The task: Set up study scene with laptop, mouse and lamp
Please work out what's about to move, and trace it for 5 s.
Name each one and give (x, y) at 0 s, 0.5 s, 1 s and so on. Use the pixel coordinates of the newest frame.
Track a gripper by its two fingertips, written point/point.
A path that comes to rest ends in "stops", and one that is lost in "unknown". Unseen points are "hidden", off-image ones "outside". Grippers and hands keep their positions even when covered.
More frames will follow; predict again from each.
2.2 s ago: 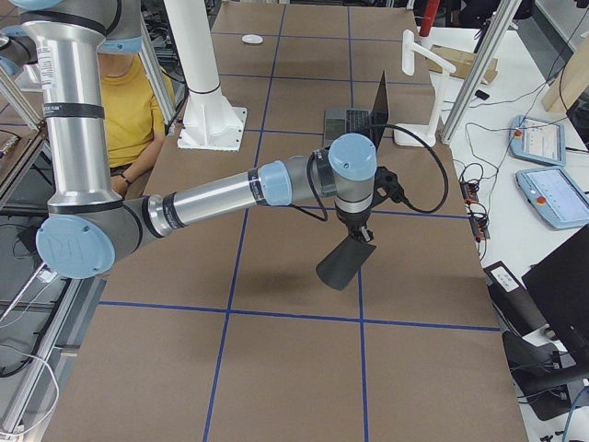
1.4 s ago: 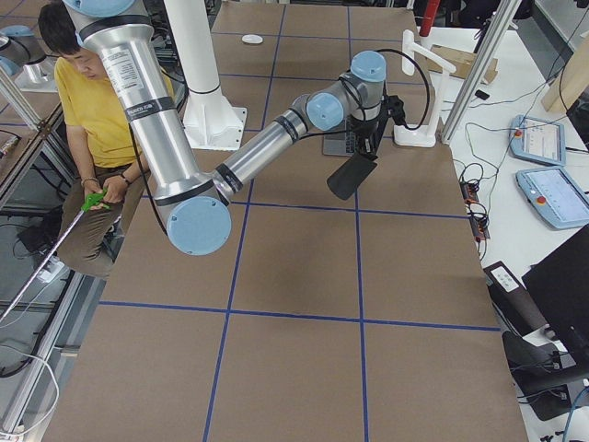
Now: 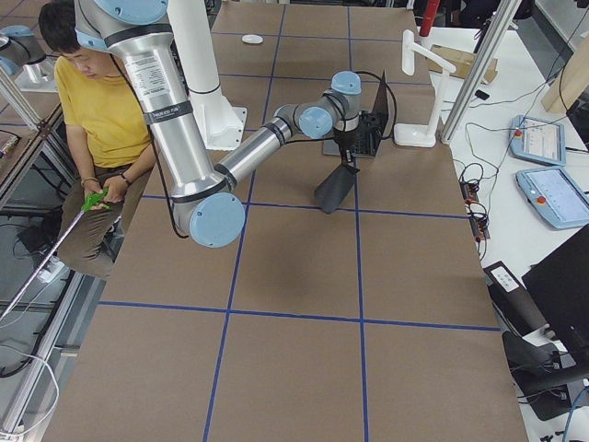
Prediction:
black mouse pad: (336, 187) (337, 172) (337, 170) (336, 172) (335, 177) (336, 180) (337, 183) (338, 185) (340, 182) (340, 179) (339, 176)
robot's right gripper: (344, 163)/(344, 163) (344, 150)/(344, 150) (343, 148)/(343, 148) (344, 151)/(344, 151) (349, 162)/(349, 162) (357, 165)/(357, 165) (358, 180)/(358, 180) (355, 176)/(356, 176) (356, 164)/(356, 164) (350, 158)/(350, 158) (344, 158)/(345, 158)

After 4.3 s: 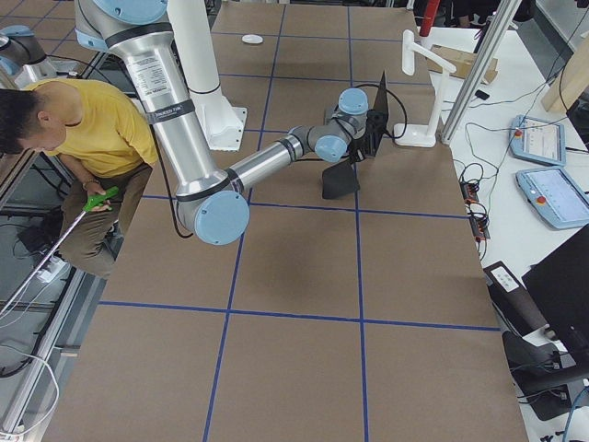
black mouse pad: (341, 180) (339, 177) (338, 175) (337, 174) (336, 178) (335, 181) (332, 172) (332, 165) (336, 170) (340, 175) (341, 176)
robot's right gripper: (352, 159)/(352, 159) (346, 158)/(346, 159) (343, 152)/(343, 152) (340, 143)/(340, 143) (334, 137)/(334, 137) (337, 160)/(337, 160) (341, 142)/(341, 142) (341, 143)/(341, 143) (353, 161)/(353, 161) (361, 166)/(363, 169) (362, 163)/(372, 181)

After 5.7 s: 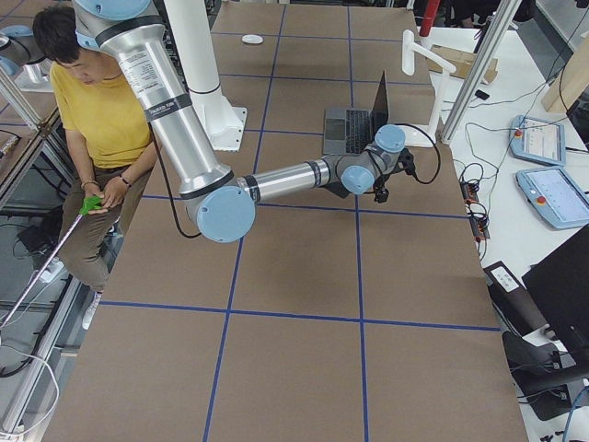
robot's left gripper: outside outside outside outside (304, 7)/(300, 13) (285, 9)/(281, 16) (272, 12)/(268, 19) (265, 17)/(261, 25) (260, 21)/(256, 29) (256, 24)/(252, 32) (252, 30)/(249, 39)
robot's right gripper: (367, 178)/(375, 200) (378, 199)/(386, 223) (373, 239)/(384, 264) (365, 256)/(377, 283) (364, 258)/(376, 285) (360, 262)/(372, 288) (357, 264)/(368, 291) (351, 269)/(362, 296) stops

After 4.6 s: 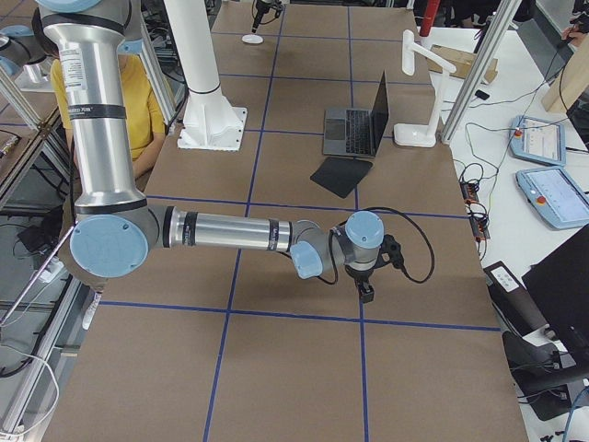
white computer mouse: (252, 39) (252, 39) (252, 39) (252, 39) (252, 39) (252, 39) (251, 38) (249, 38) (255, 45) (260, 52) (266, 60)
green-handled reacher stick: (43, 266) (43, 267) (43, 267) (43, 268) (43, 270) (43, 272) (48, 274) (53, 276) (55, 276) stops
robot's left gripper: (255, 25)/(251, 33) (251, 32)/(247, 40) (248, 33)/(244, 41) (247, 34)/(243, 42) (248, 37)/(244, 45) (246, 38)/(243, 43) (246, 38)/(243, 43) (243, 38)/(240, 42) (244, 40)/(241, 44) (250, 50)/(248, 54) (258, 60)/(256, 65)

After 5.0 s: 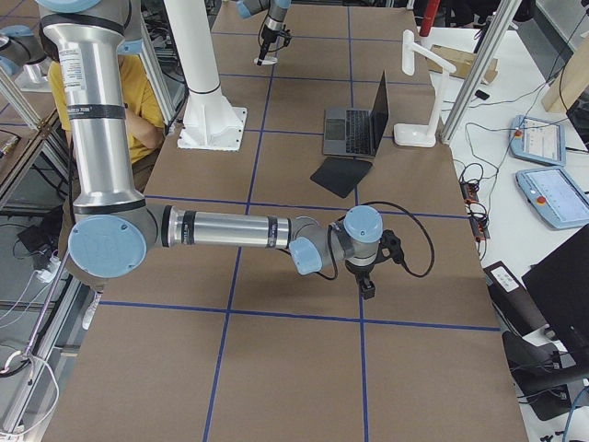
white computer mouse: (266, 60) (276, 69) (288, 82) (300, 95) (310, 109) (319, 123) (326, 136) (327, 146) (328, 156) (330, 161) (332, 163)
green-handled reacher stick: (59, 274) (57, 274) (51, 273) (44, 270) stops
robot's left gripper: (258, 60)/(257, 65) (268, 71)/(267, 76) (281, 82)/(280, 88) (292, 97)/(292, 103) (302, 113)/(302, 121) (311, 127)/(311, 137) (320, 138)/(320, 148) (329, 148)/(330, 159) (322, 159)/(323, 169) (321, 162)/(322, 173) (324, 163)/(325, 174)

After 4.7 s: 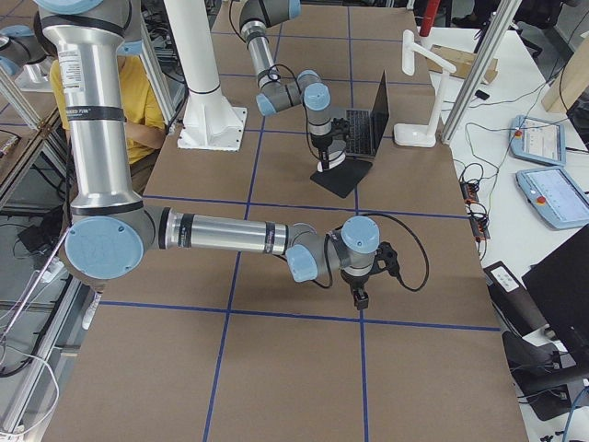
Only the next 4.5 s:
robot's left gripper: (322, 163)/(324, 173) (324, 163)/(326, 174) (325, 160)/(327, 176) (324, 160)/(326, 175) (315, 140)/(315, 154) (314, 79)/(310, 90) (328, 34)/(320, 44) outside/(330, 2) outside outside
robot's right gripper: (348, 275)/(357, 303) (348, 275)/(358, 303) (348, 275)/(358, 303) (349, 276)/(358, 303) (348, 279)/(357, 307) (349, 289)/(356, 319) (345, 281)/(351, 312) (322, 280)/(327, 312) stops

